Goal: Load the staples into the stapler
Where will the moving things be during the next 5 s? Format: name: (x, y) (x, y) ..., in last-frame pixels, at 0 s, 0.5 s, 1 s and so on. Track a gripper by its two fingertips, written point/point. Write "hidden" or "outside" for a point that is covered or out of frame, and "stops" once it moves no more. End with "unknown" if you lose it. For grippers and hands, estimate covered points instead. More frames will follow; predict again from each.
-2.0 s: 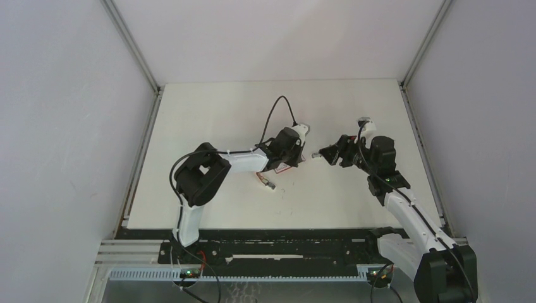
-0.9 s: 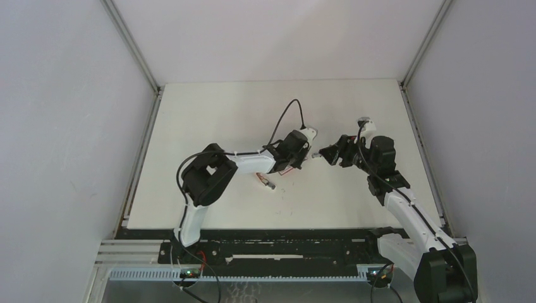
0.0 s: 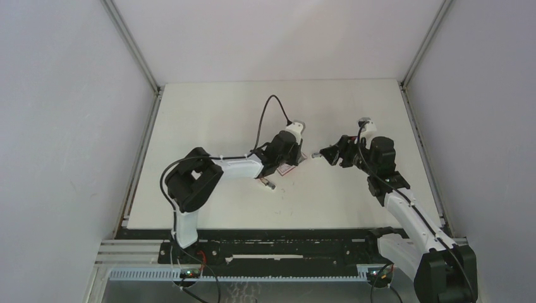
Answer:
strip of staples: hidden hidden hidden hidden hidden (294, 152) (296, 159) stops
robot's left gripper: (297, 153)/(300, 154) (296, 156)/(302, 159) (296, 157)/(302, 160) (298, 158)/(301, 160) (299, 158)/(301, 158) (294, 149)/(295, 149) (293, 157)/(294, 158) (295, 162)/(295, 163) (294, 162)/(294, 163) (295, 163)/(295, 164) (294, 159)/(295, 168)
robot's right gripper: (321, 151)/(332, 150) (321, 151)/(332, 150) (321, 151)/(332, 150) (321, 151)/(332, 150) (321, 150)/(333, 148) (319, 152)/(329, 149) (304, 160)/(307, 152) (297, 162)/(298, 155) (296, 161)/(296, 157) stops

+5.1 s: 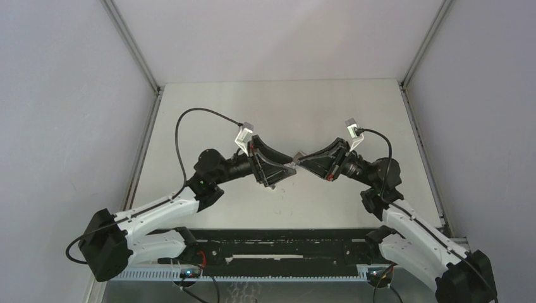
white mini stapler: hidden (322, 151) (322, 151) (322, 151) (322, 151) (320, 153) hidden hidden hidden hidden (311, 167)
strip of staples: (296, 163) (315, 159) (325, 163) (327, 163) (327, 164) (327, 164) (328, 165) (329, 166) (329, 167) stops
robot's left gripper: (292, 159)/(295, 169) (305, 152)/(314, 161) (313, 146)/(323, 158) (311, 148)/(322, 159) (314, 154)/(320, 159) (316, 159)/(317, 159) (306, 175)/(307, 176) (302, 183)/(313, 187) (306, 183)/(318, 187) (317, 185)/(328, 191) (297, 163)/(312, 170)
robot's right gripper: (299, 160)/(299, 158) (318, 157)/(319, 156) (327, 161)/(329, 160) (329, 160)/(331, 159) (328, 161)/(330, 160) (328, 161)/(330, 161) (330, 161)/(331, 160) (331, 162)/(333, 162) (331, 162)/(332, 162) (331, 162)/(333, 162) (334, 165)/(336, 164)

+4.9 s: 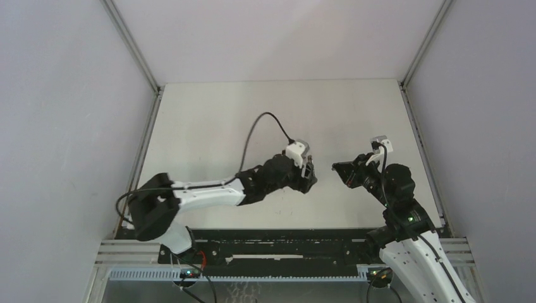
robot's left gripper: (301, 170)/(316, 178) (236, 143)/(252, 144) (198, 152)/(217, 150) (188, 153)/(208, 150) (186, 153)/(206, 149) (185, 153)/(205, 149) (185, 153)/(205, 149) (185, 153)/(205, 149) (185, 153)/(205, 149) (192, 152)/(210, 148) (238, 169)/(251, 167)
robot's right gripper: (334, 164)/(336, 164) (324, 174)/(326, 174) (315, 172)/(317, 171) (311, 168)/(313, 168) (311, 169)/(313, 169) (310, 169)/(312, 169) (310, 170)/(312, 169) (310, 173)/(312, 173) (309, 175)/(315, 174) (305, 165)/(315, 162) (291, 169)/(300, 167)

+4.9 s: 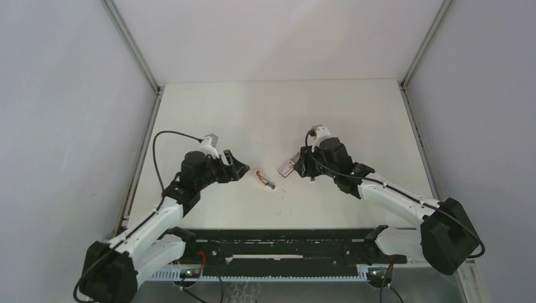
pink mini stapler: (265, 179) (265, 179) (265, 179) (265, 179) (267, 182) (267, 186) (266, 190) (266, 191) (267, 191) (271, 190) (271, 189)
robot's left gripper: (234, 168)/(248, 167) (249, 173)/(262, 173) (254, 176)/(267, 177) (254, 172)/(267, 174) (259, 174)/(272, 178) (262, 172)/(275, 177) (263, 174)/(276, 179) (258, 174)/(271, 183) (260, 181)/(273, 191) (263, 188)/(275, 199) (259, 182)/(275, 193)
robot's right gripper: (294, 167)/(303, 164) (274, 181)/(283, 180) (270, 187)/(277, 187) (268, 187)/(274, 186) (268, 186)/(274, 186) (269, 186)/(275, 185) (270, 187)/(277, 185) (283, 179)/(293, 174) (290, 181)/(299, 174) (294, 180)/(303, 174) (295, 181)/(304, 175)

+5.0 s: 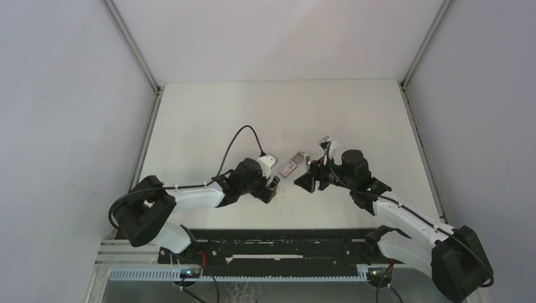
white mini stapler: (311, 167) (311, 167) (311, 167) (311, 167) (311, 167) (311, 167) (311, 167) (311, 167) (310, 168) (290, 168) (260, 174)
pink mini stapler: (271, 189) hidden hidden (245, 172) (239, 167) hidden (239, 167) (239, 167) (239, 167) hidden hidden
robot's left gripper: (260, 181)/(275, 193) (265, 182)/(279, 193) (269, 184)/(273, 186) (243, 164)/(248, 165) (231, 157)/(251, 159) (289, 145)/(303, 155) (306, 152)/(315, 161) (311, 156)/(315, 160) (311, 158)/(313, 160) (291, 156)/(293, 158) (256, 164)/(259, 164)
robot's right gripper: (295, 181)/(304, 175) (297, 180)/(306, 175) (299, 179)/(308, 174) (309, 173)/(320, 169) (312, 171)/(323, 168) (324, 166)/(336, 164) stops

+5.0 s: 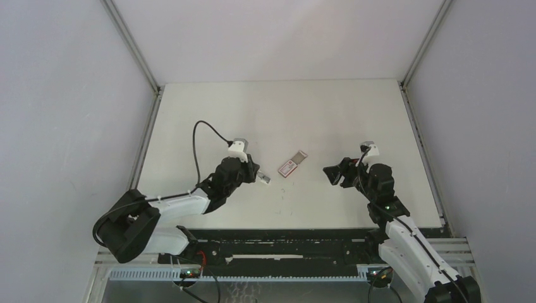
robot's left gripper: (254, 165)/(258, 165) (248, 168)/(252, 168) (252, 168)/(256, 169) (255, 168)/(258, 169) (257, 170)/(264, 173) (259, 168)/(278, 177) (270, 161)/(286, 167) (268, 170)/(284, 174) (264, 178)/(278, 183) (258, 182)/(273, 189) (262, 187)/(265, 188)

